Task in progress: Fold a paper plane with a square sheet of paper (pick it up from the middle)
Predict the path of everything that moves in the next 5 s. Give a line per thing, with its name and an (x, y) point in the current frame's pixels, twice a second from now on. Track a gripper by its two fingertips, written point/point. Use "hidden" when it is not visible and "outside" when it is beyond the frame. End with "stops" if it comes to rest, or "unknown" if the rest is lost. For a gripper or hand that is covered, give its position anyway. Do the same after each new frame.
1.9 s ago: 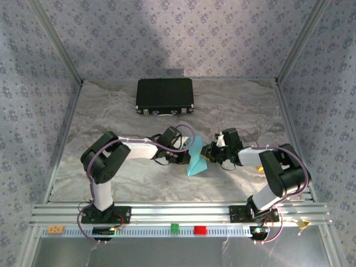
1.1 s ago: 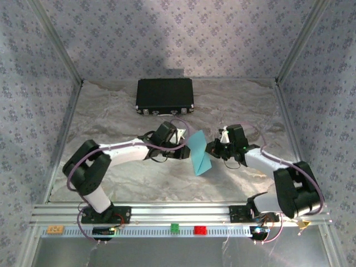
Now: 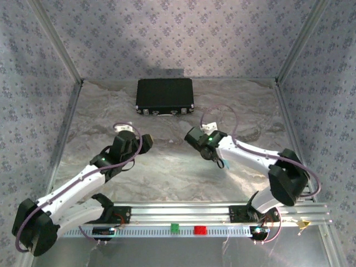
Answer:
light blue paper sheet: (213, 152) (203, 153) (194, 154) (194, 153) (194, 153) (195, 153) (195, 153) (195, 152) (195, 152) (194, 152) (192, 152)
robot's left gripper: (139, 141)/(149, 138) (124, 149)/(133, 144) (132, 153)/(141, 149) (163, 152)/(170, 151) (177, 155)/(183, 154) (180, 158)/(185, 156) (183, 158)/(187, 157) (185, 158)/(188, 156) (186, 157)/(187, 156) (185, 154)/(185, 154) (181, 155)/(181, 155)
robot's right gripper: (219, 144)/(220, 144) (195, 147)/(196, 146) (186, 148)/(193, 147) (205, 155)/(208, 156) (202, 155)/(202, 155) (202, 156)/(202, 157) (202, 156)/(202, 157) (202, 156)/(202, 157) (202, 156)/(203, 157) (199, 152)/(204, 155) (190, 163)/(200, 158)

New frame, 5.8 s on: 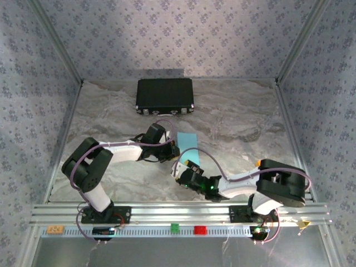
light blue paper sheet: (189, 151) (189, 151) (189, 151) (189, 151) (188, 152) (187, 152) (186, 154) (184, 159) stops
robot's left gripper: (180, 155)/(181, 155) (180, 155)/(180, 155) (180, 155)/(180, 155) (180, 155)/(180, 155) (180, 155)/(180, 155) (170, 153)/(175, 150) (167, 152)/(172, 149) (174, 145)/(177, 145) (182, 148)/(183, 147) (182, 150)/(182, 150) (182, 150)/(182, 150)
robot's right gripper: (179, 173)/(186, 163) (181, 168)/(184, 163) (182, 166)/(184, 164) (183, 166)/(184, 165) (183, 165)/(183, 165) (183, 163)/(183, 163) (181, 165)/(182, 165) (178, 169)/(178, 169) (178, 171)/(178, 171) (182, 168)/(182, 168) (187, 165)/(187, 165)

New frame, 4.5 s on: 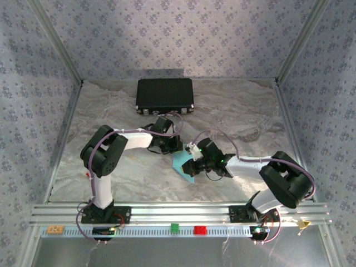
robot's right gripper: (182, 168)/(182, 168) (187, 165)/(188, 165) (190, 164)/(190, 164) stops

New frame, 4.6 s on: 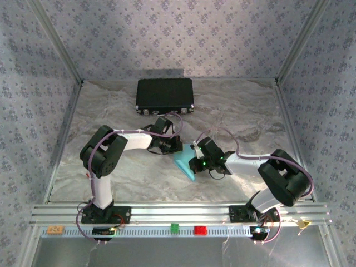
robot's left gripper: (182, 150)/(182, 150) (182, 150)/(182, 150) (181, 150)/(182, 149) (178, 148)/(179, 148) (184, 160)/(184, 160) (184, 163)/(184, 163) stops
robot's right gripper: (190, 164)/(191, 164) (191, 164)/(191, 164) (191, 164)/(191, 164) (191, 164)/(191, 164) (191, 164)/(191, 164) (191, 164)/(191, 164) (191, 164)/(191, 164) (191, 160)/(195, 159) (188, 166)/(188, 166) (184, 172)/(184, 172) (186, 175)/(186, 175)

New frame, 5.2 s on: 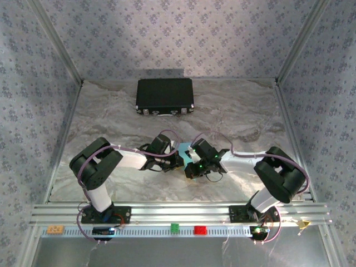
robot's left gripper: (184, 165)/(184, 165) (184, 165)/(184, 165) (184, 165)/(184, 165) (184, 165)/(184, 165) (184, 165)/(184, 165) (186, 163)/(187, 162) (187, 168)/(187, 168) (182, 162)/(182, 162) (178, 157)/(178, 157) (178, 154)/(178, 154) (181, 161)/(181, 161)
robot's right gripper: (186, 175)/(186, 175) (189, 177)/(189, 177) (193, 180)/(194, 180) (194, 178)/(195, 178) (189, 173)/(189, 173) (192, 175)/(192, 175) stops

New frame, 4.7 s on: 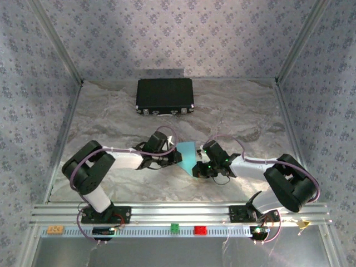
robot's left gripper: (182, 159)/(182, 159) (181, 161)/(181, 161) (181, 161)/(181, 161) (181, 161)/(181, 161) (181, 161)/(181, 161) (181, 161)/(181, 161) (181, 161)/(181, 161) (178, 158)/(182, 157) (172, 157)/(177, 155) stops
robot's right gripper: (193, 174)/(193, 174) (190, 170)/(190, 170) (182, 170)/(182, 170) (190, 174)/(190, 174) (181, 168)/(182, 168) (190, 175)/(191, 175) (198, 176)/(199, 176) (196, 164)/(202, 165) (193, 163)/(197, 164) (194, 161)/(195, 161) (196, 161)/(197, 161)

